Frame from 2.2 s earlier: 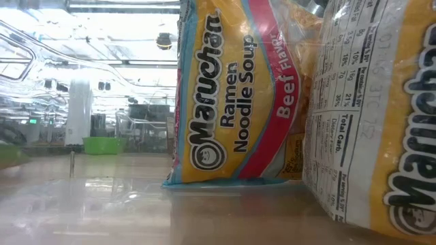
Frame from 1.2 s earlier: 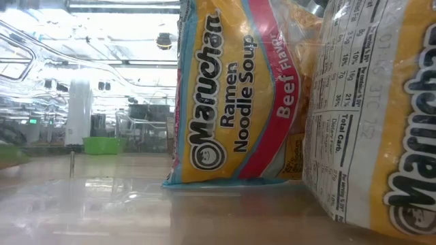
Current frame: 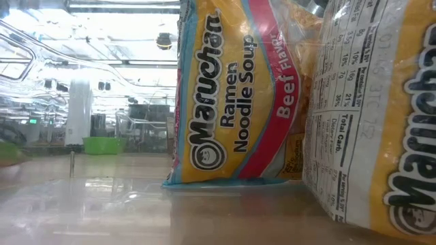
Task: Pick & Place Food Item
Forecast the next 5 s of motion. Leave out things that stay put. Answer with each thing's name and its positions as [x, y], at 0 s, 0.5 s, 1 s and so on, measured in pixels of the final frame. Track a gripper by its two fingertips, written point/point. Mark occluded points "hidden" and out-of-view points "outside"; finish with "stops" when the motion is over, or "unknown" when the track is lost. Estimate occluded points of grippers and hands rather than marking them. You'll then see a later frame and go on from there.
pink and green ramen packet: [4, 154] [3, 152] [3, 152] [3, 152] [7, 154] [11, 153] [13, 152] [15, 152] [8, 118] [10, 39] [34, 6]

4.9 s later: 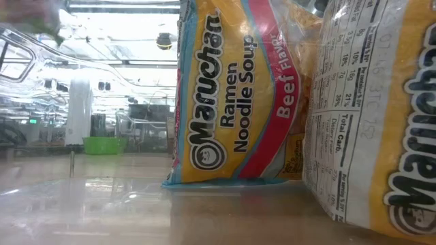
pink and green ramen packet: [26, 5] [68, 9] [111, 12] [148, 11] [167, 6] [168, 4] [68, 8] [46, 39] [33, 64] [33, 78] [34, 92]
robot's left gripper: outside outside outside outside outside outside outside outside outside outside [35, 2]/outside
robot's right gripper: [295, 52]/[294, 55] [289, 43]/[289, 46] [288, 41]/[289, 46] [288, 23]/[288, 30] outside/[291, 4] outside outside stops

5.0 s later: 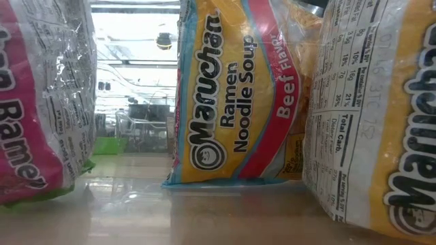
robot's left gripper: [35, 2]/outside outside outside [149, 14]/[151, 11] [154, 53]/[159, 54] [166, 63]/[169, 63] [172, 60]/[175, 59] [176, 60]/[178, 58] stops
robot's right gripper: outside outside outside outside [288, 12]/[289, 16] [287, 29]/[288, 30] [305, 56]/[306, 58] [309, 60]/[310, 61] [313, 66]/[314, 70] [319, 110]/[322, 113] [321, 132]/[324, 135]

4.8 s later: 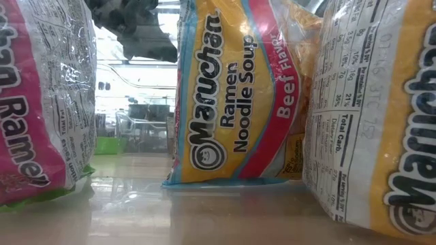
robot's right gripper: [319, 127]/[323, 130] [319, 140]/[322, 142] [310, 139]/[313, 141] [310, 138]/[309, 140] [310, 139]/[304, 138] [310, 161]/[305, 158] [305, 158]/[301, 156] stops

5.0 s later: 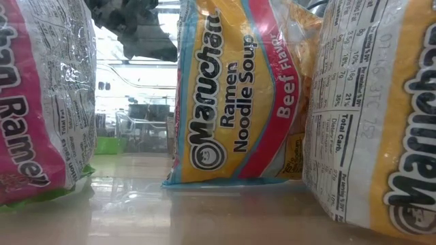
robot's left gripper: [176, 59]/[179, 56] [176, 59]/[179, 56] [176, 59]/[179, 56] [176, 59]/[179, 56] [176, 61]/[179, 58] [178, 63]/[181, 60] [178, 63]/[181, 60] [178, 63]/[181, 60] [178, 63]/[181, 60] [179, 64]/[181, 61] [189, 69]/[191, 66]
robot's right gripper: [306, 158]/[302, 156] [306, 158]/[300, 155] [305, 158]/[301, 155] [305, 157]/[301, 156] [303, 157]/[303, 156] [306, 155]/[306, 155] [291, 130]/[291, 130] [271, 92]/[271, 92] [260, 72]/[260, 72] [248, 62]/[248, 62] [243, 57]/[243, 57]

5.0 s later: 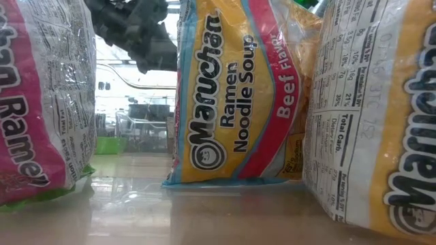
robot's left gripper: [189, 69]/[191, 66] [188, 74]/[191, 67] [199, 84]/[201, 79] [201, 83]/[203, 78] [202, 80]/[204, 76] [201, 82]/[203, 79] [201, 83]/[203, 78] [204, 75]/[207, 70] [206, 72]/[208, 67] [210, 61]/[213, 55] [211, 59]/[212, 56]
robot's right gripper: [243, 57]/[243, 57] [242, 57]/[242, 57] [238, 53]/[238, 53] [237, 52]/[237, 52] [235, 47]/[235, 47] [235, 47]/[235, 47] [233, 44]/[233, 44] [232, 34]/[232, 34] [230, 29]/[230, 29] [229, 18]/[229, 18] [229, 19]/[229, 19]

